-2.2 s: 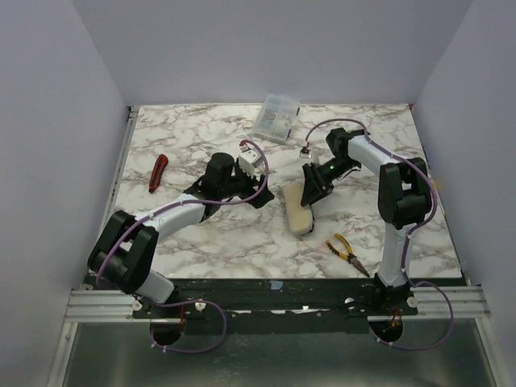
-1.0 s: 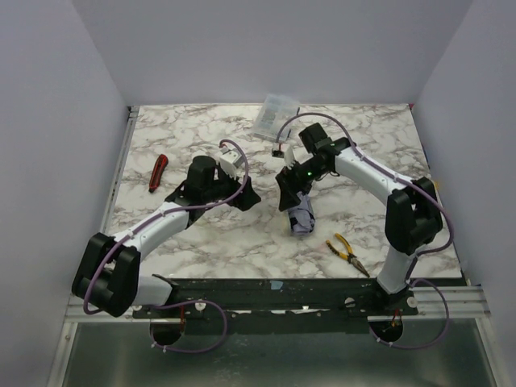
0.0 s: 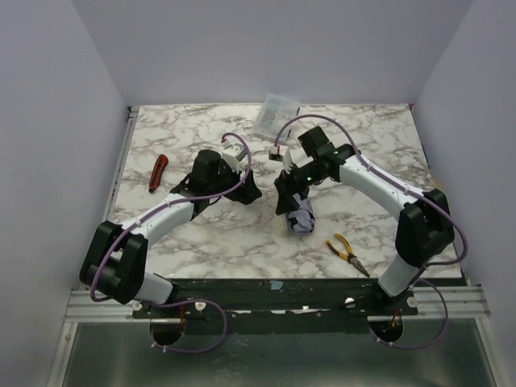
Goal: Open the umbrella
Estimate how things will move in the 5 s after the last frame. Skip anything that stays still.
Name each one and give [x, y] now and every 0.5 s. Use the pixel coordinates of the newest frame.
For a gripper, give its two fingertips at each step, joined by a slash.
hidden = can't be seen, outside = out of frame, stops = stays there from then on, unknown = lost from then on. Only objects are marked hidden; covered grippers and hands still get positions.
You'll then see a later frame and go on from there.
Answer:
lavender folding umbrella: [300, 210] [300, 210] [298, 210] [297, 209] [314, 183] [338, 152] [358, 123] [356, 98] [307, 137] [284, 167] [273, 188]
beige umbrella case: [295, 210] [295, 210] [294, 208] [292, 206] [308, 184] [329, 157] [348, 133] [354, 136] stops
robot's left gripper: [246, 186]/[262, 194] [246, 186]/[261, 194] [244, 185]/[260, 193] [238, 183]/[254, 192] [232, 180]/[249, 188] [223, 174]/[242, 183] [209, 162]/[229, 171] [203, 146]/[226, 157] [209, 140]/[227, 164] [247, 168]/[244, 201] [259, 184]/[252, 207]
robot's right gripper: [276, 212]/[282, 198] [292, 196]/[302, 188] [292, 202]/[307, 196] [289, 208]/[303, 204] [304, 189]/[305, 189] [355, 141]/[356, 141] [361, 120]/[363, 119] [359, 93]/[361, 93] [310, 129]/[311, 129] [270, 180]/[270, 180] [261, 193]/[261, 192]

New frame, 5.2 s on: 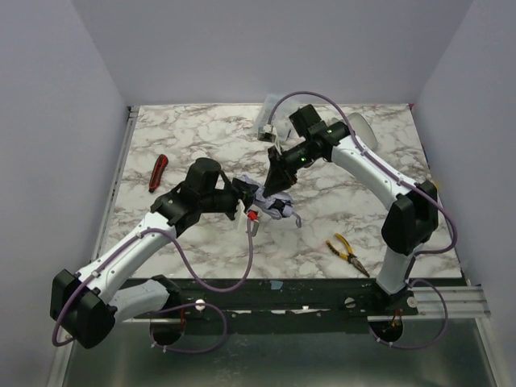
lavender folding umbrella: [268, 198] [267, 181] [268, 170] [270, 170] [272, 173] [274, 181] [275, 190] [274, 197] [273, 200] [275, 182] [279, 154]
robot's left gripper: [257, 190]/[254, 199] [251, 186]/[251, 191] [254, 170]/[257, 176] [257, 173]/[260, 180] [258, 171]/[263, 187] [254, 176]/[257, 191] [263, 184]/[264, 196] [264, 189]/[264, 191] [265, 197]/[265, 198] [265, 181]/[265, 181] [225, 142]/[243, 159]
robot's right gripper: [263, 194]/[263, 192] [280, 161]/[288, 151] [280, 163]/[285, 151] [280, 177]/[280, 161] [275, 177]/[275, 168] [281, 188]/[281, 177] [279, 197]/[278, 185] [279, 202]/[277, 190] [281, 204]/[278, 192] [279, 211]/[274, 198] [281, 164]/[284, 154]

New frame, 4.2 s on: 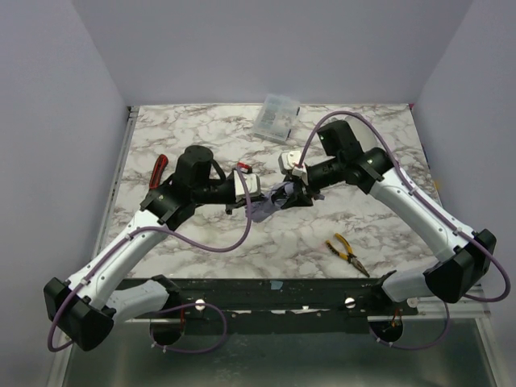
lavender folding umbrella: [273, 201] [276, 173] [278, 151] [273, 159] [271, 167] [269, 176] [267, 185] [268, 185] [268, 184] [265, 182] [263, 178]
robot's left gripper: [264, 197]/[264, 197] [263, 174]/[264, 176] [220, 141]/[240, 160] [246, 156]/[257, 187] [265, 158]/[275, 188] [258, 174]/[262, 183] [254, 184]/[257, 193] [257, 184]/[260, 193] [258, 182]/[261, 192] [253, 180]/[257, 189] [244, 183]/[247, 193]
robot's right gripper: [280, 205]/[277, 192] [277, 205]/[274, 191] [287, 150]/[293, 145] [279, 159]/[282, 157] [274, 171]/[277, 168] [281, 175]/[286, 169] [286, 168]/[289, 165] [282, 176]/[284, 171] [280, 177]/[281, 174] [281, 171]/[282, 170] [287, 168]/[291, 159]

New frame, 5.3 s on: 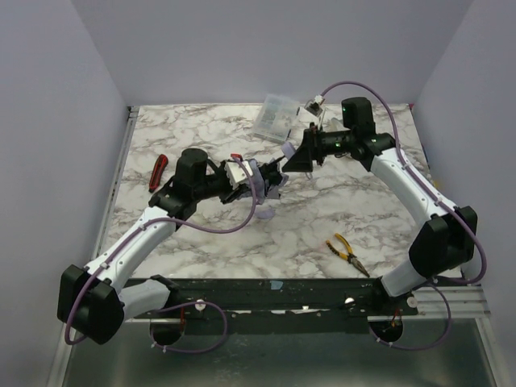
lavender folding umbrella: [262, 176] [262, 176] [259, 174] [253, 179] [253, 184] [256, 187] [252, 188] [248, 187] [249, 175] [250, 163] [261, 164]
robot's left gripper: [247, 178]/[251, 187] [249, 179]/[253, 188] [218, 189]/[222, 198] [207, 183]/[210, 192] [207, 178]/[217, 201] [242, 166]/[248, 187] [254, 178]/[256, 183] [244, 171]/[245, 175] [242, 162]/[243, 167] [250, 148]/[253, 153] [269, 149]/[271, 153]
robot's right gripper: [283, 167]/[289, 160] [284, 156]/[286, 153] [321, 127]/[323, 125] [333, 129]/[333, 128] [341, 131]/[342, 129] [332, 132]/[334, 130] [332, 129]/[334, 127] [334, 132]/[338, 126] [337, 113]/[346, 104] [331, 114]/[340, 110] [292, 134]/[297, 122]

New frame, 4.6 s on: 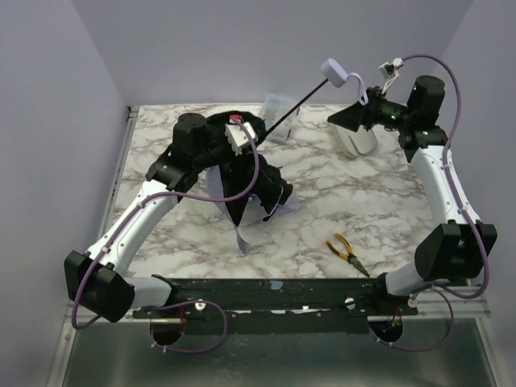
lavender folding umbrella: [251, 163] [263, 164] [275, 165] [273, 168] [265, 171] [256, 175] [254, 173] [252, 170] [249, 166] [245, 167] [242, 169]
robot's left gripper: [252, 147]/[254, 152] [270, 149]/[272, 153] [277, 152]/[279, 155] [236, 132]/[252, 151] [206, 130]/[228, 153] [246, 169]/[251, 181] [276, 176]/[278, 180] [264, 192]/[266, 199] [253, 139]/[262, 157] [269, 129]/[274, 140] [276, 131]/[278, 134]
robot's right gripper: [328, 118]/[336, 114] [287, 134]/[293, 120] [268, 130]/[269, 128] [287, 109]/[288, 108] [289, 114]/[290, 112] [265, 134]/[266, 132] [264, 141]/[266, 140] [265, 122]/[266, 121] stops

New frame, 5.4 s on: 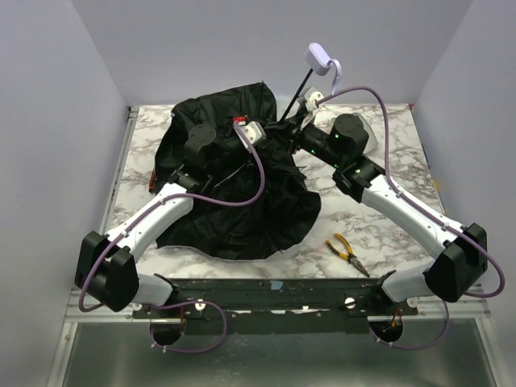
lavender folding umbrella: [236, 168] [221, 163] [206, 157] [192, 144] [177, 131] [165, 121] [166, 120] [171, 119] [184, 115] [200, 108] [222, 93]
robot's left gripper: [269, 133]/[273, 140] [272, 136]/[273, 138] [246, 128]/[247, 129] [232, 107]/[233, 109] [226, 122]/[226, 123] [226, 119]/[225, 120] [223, 115]/[223, 116] [222, 114]/[221, 116] [227, 111]/[227, 113] [221, 99]/[219, 102] [216, 87]/[214, 91]
robot's right gripper: [265, 126]/[266, 125] [265, 125]/[267, 124] [281, 162]/[299, 138] [316, 140]/[340, 129] [296, 146]/[307, 133] [271, 184]/[277, 169] [284, 200]/[286, 196] [295, 210]/[295, 209] [295, 209]/[296, 208] [294, 205]/[295, 204] [294, 202]/[295, 201]

